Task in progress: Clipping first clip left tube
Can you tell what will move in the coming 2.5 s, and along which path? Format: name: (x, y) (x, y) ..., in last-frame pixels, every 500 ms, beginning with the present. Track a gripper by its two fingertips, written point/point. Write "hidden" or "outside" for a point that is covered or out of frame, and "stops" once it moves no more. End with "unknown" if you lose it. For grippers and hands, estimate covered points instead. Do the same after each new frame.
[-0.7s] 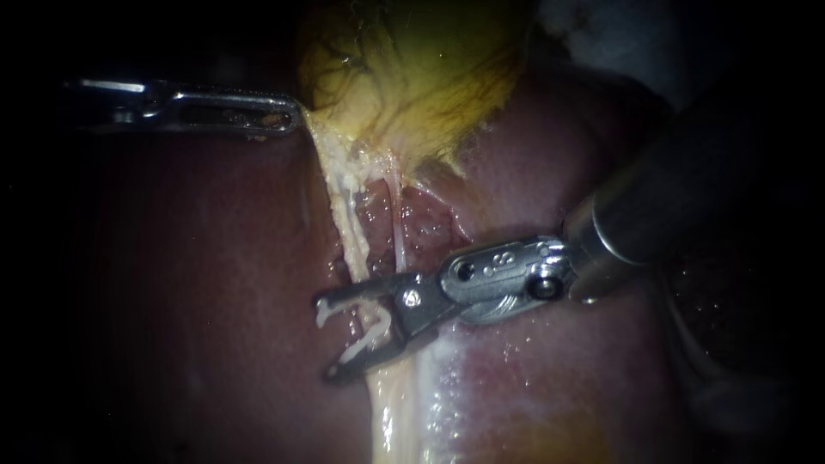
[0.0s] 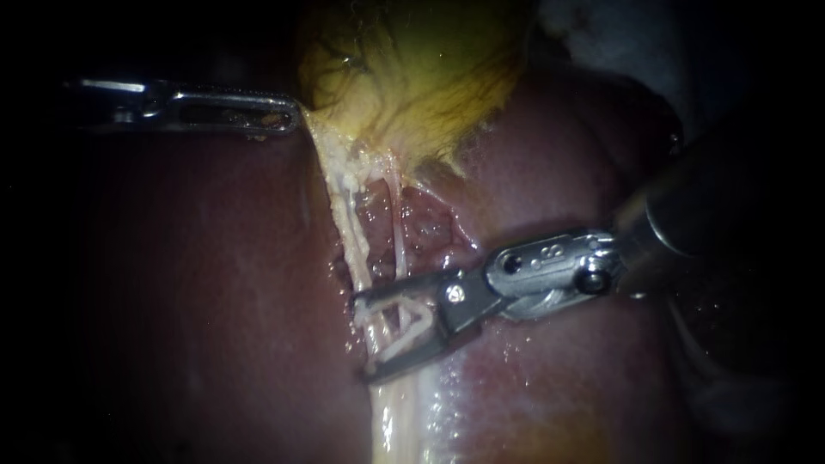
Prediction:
white surgical clip: (398, 325) (421, 306) (417, 299) (400, 306) (384, 324) (374, 335)
right gripper: (353, 304)/(363, 378) (377, 288)/(391, 357) (378, 285)/(390, 350) (362, 296)/(370, 359) (341, 314)/(359, 378) (329, 325)/(352, 389)

